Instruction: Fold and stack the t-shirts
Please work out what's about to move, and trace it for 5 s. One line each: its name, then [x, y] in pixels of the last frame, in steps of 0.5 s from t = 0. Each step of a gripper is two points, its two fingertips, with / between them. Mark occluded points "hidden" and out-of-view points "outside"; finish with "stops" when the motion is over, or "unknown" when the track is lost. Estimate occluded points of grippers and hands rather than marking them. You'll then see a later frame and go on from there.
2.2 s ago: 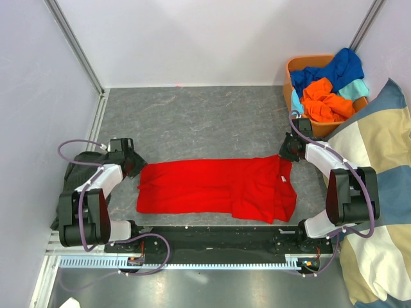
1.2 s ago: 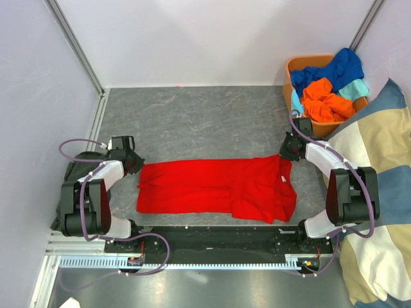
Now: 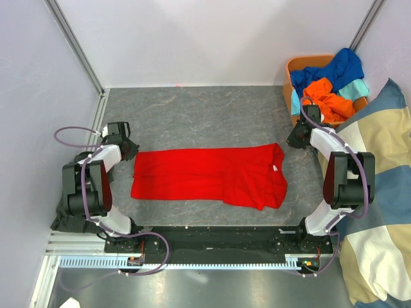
robot's right gripper: [290, 144]/[290, 144] [283, 140]/[289, 144] [274, 139]/[281, 142] [269, 138]/[276, 142] [271, 139]/[283, 144] [267, 148]/[279, 151] [268, 152]/[274, 153] [271, 153]/[271, 153] [276, 145]/[276, 145] [272, 146]/[278, 148] [270, 149]/[276, 151]

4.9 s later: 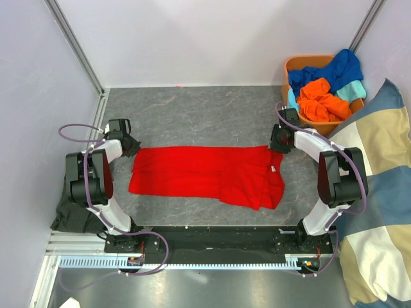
red t-shirt: [211, 174] [211, 174] [211, 174] [212, 172] [212, 169] [212, 165] [212, 163] [213, 158] [213, 153] stops
robot's left gripper: [138, 149]/[138, 149] [138, 149]/[138, 149] [138, 149]/[138, 149] [134, 150]/[134, 150] [133, 148]/[133, 148] [133, 146]/[133, 146] [133, 144]/[133, 144] [134, 143]/[134, 143] [127, 142]/[137, 127] [123, 138]/[134, 122] [144, 146]/[156, 133]
robot's right gripper: [270, 149]/[277, 151] [272, 151]/[272, 151] [274, 148]/[274, 148] [276, 144]/[276, 144] [277, 142]/[277, 142] [278, 136]/[278, 136] [276, 130]/[277, 130] [274, 126]/[274, 126] [264, 116]/[278, 120] [253, 102]/[269, 104] [240, 145]/[256, 146]

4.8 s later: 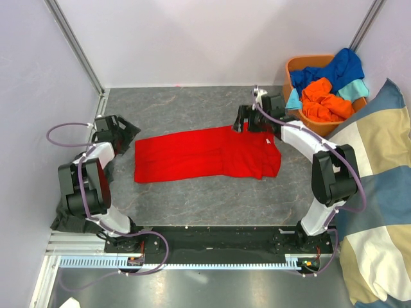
robot's left gripper: [129, 145]/[140, 130] [178, 147]/[193, 138] [209, 161]/[225, 158] [205, 160]/[223, 157] [196, 162]/[215, 163] [202, 167]/[221, 170] stops
robot's right gripper: [234, 127]/[250, 127] [244, 144]/[261, 146] [248, 144]/[266, 145] [249, 141]/[267, 142] [249, 140]/[268, 142] [249, 141]/[268, 143] [246, 131]/[264, 133] [241, 134]/[257, 135] [240, 127]/[255, 128] [245, 130]/[250, 130] [247, 130]/[247, 130]

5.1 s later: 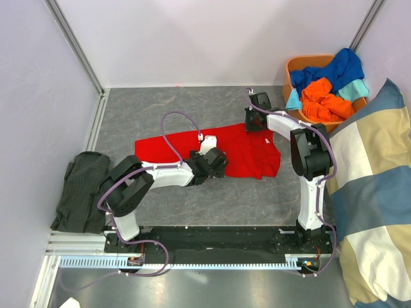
robot's right gripper: [248, 130]/[248, 130] [247, 126]/[249, 126] [248, 125]/[248, 125] [248, 123]/[248, 123] [247, 120]/[247, 120] [247, 119]/[247, 119] [247, 118]/[247, 118] [242, 116]/[249, 116] [247, 114]/[262, 116] [256, 143]/[273, 146] [251, 142]/[267, 145]

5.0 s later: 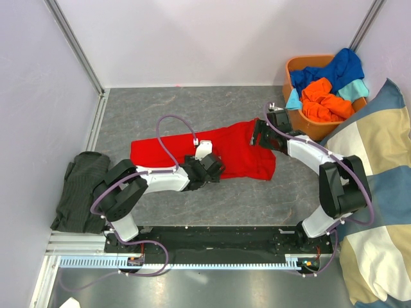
red t-shirt: [208, 154] [205, 160] [205, 160] [204, 159] [203, 159] [203, 159] [203, 159] [203, 159] [202, 156] [187, 139] [181, 135]
robot's left gripper: [194, 173]/[214, 174] [193, 163]/[215, 163] [202, 127]/[220, 135] [221, 115]/[229, 124] [231, 130]/[238, 140] [232, 129]/[239, 139] [230, 126]/[238, 135] [233, 135]/[235, 137] [234, 133]/[234, 133] [198, 102]/[198, 102] [182, 103]/[191, 92]
robot's right gripper: [251, 142]/[267, 145] [240, 137]/[256, 140] [257, 137]/[276, 140] [264, 152]/[282, 156] [264, 153]/[283, 158] [265, 155]/[284, 159] [265, 155]/[284, 160] [266, 157]/[285, 161] [266, 157]/[286, 162] [264, 162]/[284, 166] [243, 170]/[261, 174]

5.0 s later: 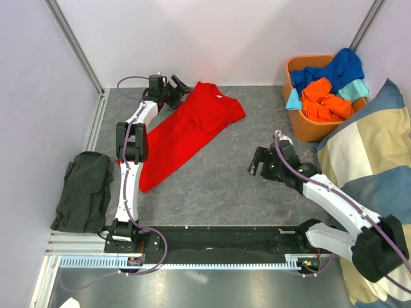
red t-shirt: [181, 135] [181, 135] [181, 135] [181, 135] [183, 137] [199, 149] [209, 156] [214, 161] [218, 164] [219, 165] [220, 168]
robot's left gripper: [184, 102]/[193, 91] [140, 90]/[150, 77] [121, 94]/[133, 81] [121, 98]/[133, 85] [119, 102]/[131, 89] [124, 111]/[136, 98] [167, 137]/[182, 130] [178, 199]/[195, 196] [180, 211]/[199, 209] [191, 215]/[209, 213] [185, 220]/[202, 217]
robot's right gripper: [248, 169]/[266, 174] [192, 176]/[209, 178] [157, 175]/[173, 178] [151, 170]/[166, 174] [166, 172]/[166, 172] [207, 186]/[207, 186] [243, 201]/[243, 201] [240, 199]/[240, 199] [242, 201]/[242, 201] [244, 201]/[244, 201] [241, 207]/[249, 208]

